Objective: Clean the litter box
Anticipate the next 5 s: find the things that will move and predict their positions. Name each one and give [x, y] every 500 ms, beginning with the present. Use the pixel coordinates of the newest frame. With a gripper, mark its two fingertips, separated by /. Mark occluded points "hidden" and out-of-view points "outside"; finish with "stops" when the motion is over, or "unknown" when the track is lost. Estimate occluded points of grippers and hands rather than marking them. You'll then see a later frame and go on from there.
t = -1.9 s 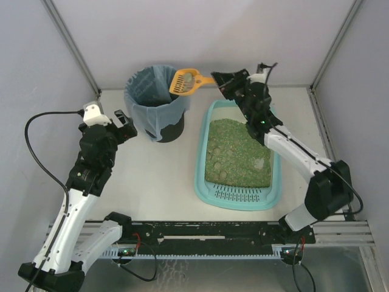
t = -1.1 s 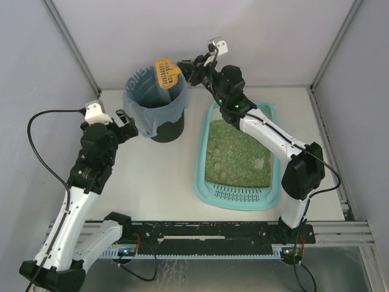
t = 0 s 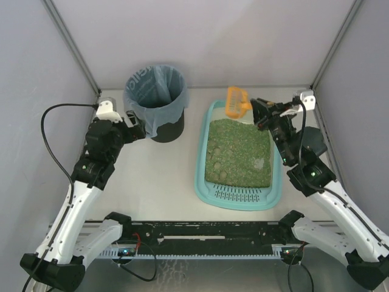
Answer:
orange litter scoop: [239, 103] [252, 134] [257, 145] [254, 139] [241, 133] [237, 135] [236, 139] [239, 143] [245, 141] [248, 144] [248, 145]
grey-green litter clump: hidden hidden hidden hidden hidden hidden [227, 141] [230, 144] [239, 141] [241, 143] [242, 142]
robot's left gripper: [123, 125]/[144, 121] [158, 133]/[179, 139] [173, 120]/[193, 127] [175, 122]/[195, 129] [173, 120]/[193, 128] [173, 120]/[193, 128] [173, 120]/[193, 128] [170, 120]/[191, 127] [162, 117]/[184, 123] [156, 116]/[178, 121] [154, 115]/[176, 120]
robot's right gripper: [255, 99]/[258, 98] [259, 123]/[261, 123] [262, 128]/[264, 128] [261, 121]/[263, 122] [244, 119]/[246, 120] [238, 122]/[239, 123] [246, 129]/[248, 130] [253, 134]/[253, 136] [268, 135]/[269, 136] [270, 141]/[270, 143] [273, 141]/[273, 143]

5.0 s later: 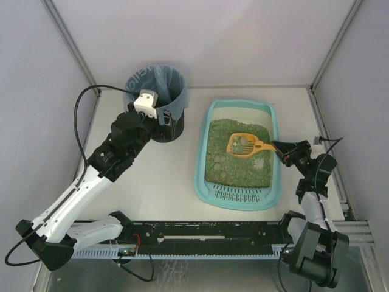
orange litter scoop: [248, 145] [249, 145] [249, 145] [244, 144] [232, 123] [205, 87] [179, 74] [178, 74] [176, 73] [201, 78] [235, 116]
grey-green litter clump: [243, 141] [243, 143] [239, 142] [233, 140] [221, 118] [195, 81] [170, 71] hidden hidden hidden hidden
robot's left gripper: [154, 115]/[176, 120] [152, 115]/[174, 119] [149, 114]/[170, 117] [136, 112]/[158, 110] [114, 112]/[133, 103] [112, 112]/[131, 103] [109, 111]/[128, 102] [110, 110]/[128, 102] [111, 110]/[130, 101] [123, 109]/[141, 103] [160, 116]/[179, 118]
robot's right gripper: [272, 141]/[272, 143] [272, 142]/[272, 143] [272, 142]/[272, 143] [266, 140]/[266, 141] [260, 119]/[260, 120] [229, 79]/[230, 81] [197, 63]/[199, 63] [177, 67]/[180, 65] [173, 71]/[176, 69] [224, 74]/[226, 73] [255, 114]/[257, 114]

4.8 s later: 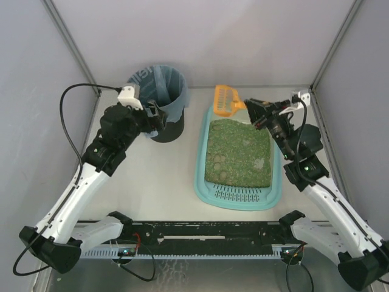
orange litter scoop: [230, 102] [247, 148] [246, 154] [240, 156] [234, 157] [235, 153] [245, 144] stops
grey-green litter clump: [222, 159] [222, 159] [222, 159] [221, 159] [220, 158] [223, 155] [234, 146] stops
robot's left gripper: [149, 112]/[168, 113] [179, 130]/[196, 136] [181, 134]/[198, 141] [181, 134]/[198, 142] [180, 134]/[198, 142] [179, 134]/[196, 141] [178, 133]/[196, 140] stops
robot's right gripper: [248, 100]/[251, 99] [256, 137]/[258, 137] [254, 141]/[256, 142] [240, 146]/[242, 147] [241, 150]/[242, 151] [248, 150]/[249, 151] [263, 146]/[263, 147] [265, 145]/[265, 147] stops

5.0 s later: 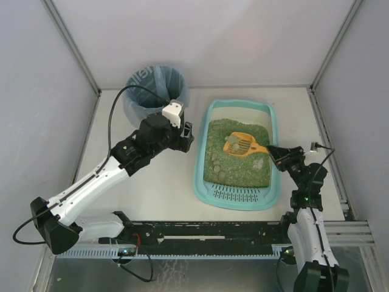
orange litter scoop: [245, 145] [247, 144] [249, 142] [249, 142] [246, 143] [246, 137] [246, 129] [221, 106] [193, 78] [186, 77] [212, 92]
grey-green litter clump: [236, 147] [238, 142] [240, 141] [244, 136] [239, 138] [237, 134] [236, 126] [213, 104] [181, 85] hidden hidden
robot's left gripper: [176, 131]/[193, 138] [176, 131]/[193, 138] [176, 131]/[193, 138] [176, 131]/[193, 138] [176, 131]/[194, 138] [176, 131]/[194, 138] [164, 125]/[182, 128] [113, 112]/[131, 105] [112, 111]/[130, 104] [113, 109]/[131, 102] [133, 107]/[151, 105]
robot's right gripper: [268, 145]/[268, 146] [268, 145]/[269, 146] [268, 145]/[269, 146] [268, 146]/[268, 147] [268, 144]/[268, 145] [270, 143]/[270, 144] [268, 137]/[268, 137] [249, 106]/[250, 107] [211, 70]/[212, 71] [193, 68]/[195, 67] [236, 90]/[239, 89]

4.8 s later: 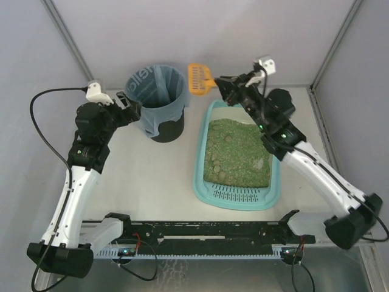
orange litter scoop: [202, 80] [234, 120] [251, 146] [242, 142] [231, 137] [230, 138] [238, 139] [245, 139] [249, 137] stops
grey-green litter clump: [229, 139] [229, 139] [229, 139] [227, 136] [221, 133] [221, 133] [227, 135] [233, 135] [241, 133] stops
robot's left gripper: [123, 108]/[141, 103] [165, 116]/[182, 120] [185, 134]/[201, 142] [185, 135]/[200, 143] [184, 134]/[199, 142] [183, 134]/[199, 143] [183, 134]/[199, 142] [181, 133]/[197, 141] [178, 131]/[195, 139] stops
robot's right gripper: [217, 78]/[220, 77] [257, 125]/[260, 125] [261, 142]/[263, 143] [254, 135]/[256, 136] [235, 127]/[237, 128] [240, 135]/[241, 135] [252, 139]/[253, 140] [271, 138]/[272, 139] [270, 143]/[270, 144] stops

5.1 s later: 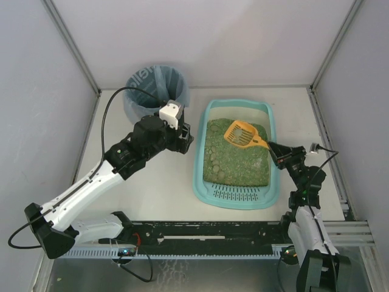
orange litter scoop: [246, 136] [244, 137] [247, 136] [244, 137] [223, 108] [199, 76] [181, 74] [169, 72] [181, 69] [235, 97] [243, 134]
grey-green litter clump: [238, 133] [241, 137] [243, 134] [234, 137] [215, 110] [193, 80] [175, 84] [157, 97] hidden hidden hidden
robot's left gripper: [176, 130]/[193, 138] [175, 130]/[192, 138] [174, 130]/[191, 137] [172, 129]/[190, 136] [139, 118]/[157, 117] [123, 113]/[142, 110] [112, 108]/[135, 102] [104, 99]/[127, 91] [113, 101]/[134, 95] [151, 115]/[170, 116] [175, 130]/[191, 135]
robot's right gripper: [269, 142]/[269, 143] [267, 142]/[267, 143] [269, 141]/[269, 142] [266, 141]/[266, 142] [256, 116]/[256, 117] [221, 71]/[222, 73] [199, 68]/[200, 68] [178, 68]/[181, 67] [189, 65]/[192, 64] [250, 97]/[253, 96] [254, 130]/[256, 130]

